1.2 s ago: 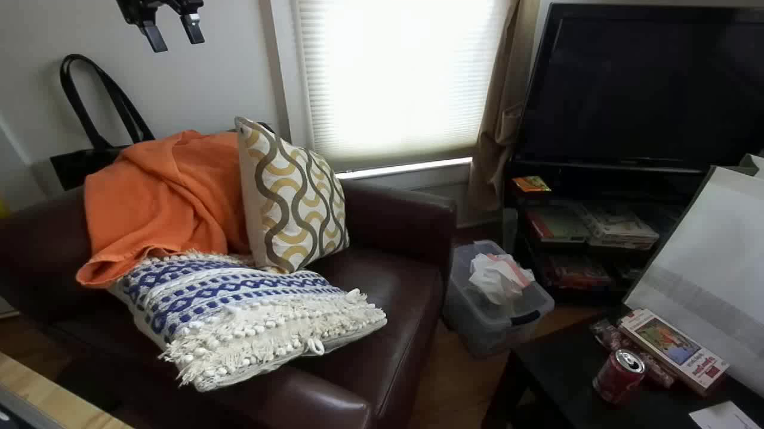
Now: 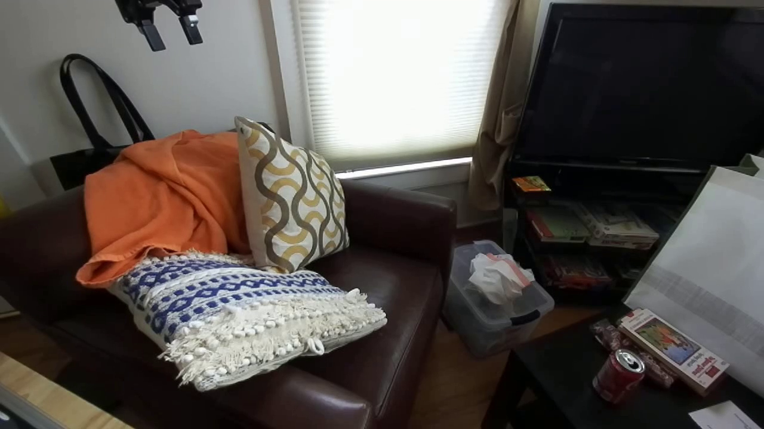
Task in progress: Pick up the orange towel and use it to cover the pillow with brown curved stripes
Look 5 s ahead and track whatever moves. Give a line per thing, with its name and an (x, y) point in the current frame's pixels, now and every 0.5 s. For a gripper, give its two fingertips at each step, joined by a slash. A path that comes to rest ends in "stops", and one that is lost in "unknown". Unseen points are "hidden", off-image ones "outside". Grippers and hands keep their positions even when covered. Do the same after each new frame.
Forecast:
orange towel: (170, 200) (170, 200) (170, 200) (170, 200) (170, 200) (170, 200) (170, 200) (177, 189) (191, 165) (213, 127) (240, 91)
gripper: (198, 45)/(163, 51) (177, 70)/(142, 64) (172, 95)/(135, 87) (161, 113)/(120, 106) (158, 147)/(116, 142) (162, 158)/(123, 154) (156, 161)/(139, 160) (151, 155)/(149, 155) (164, 82)/(162, 81) (200, 11)/(198, 11) outside

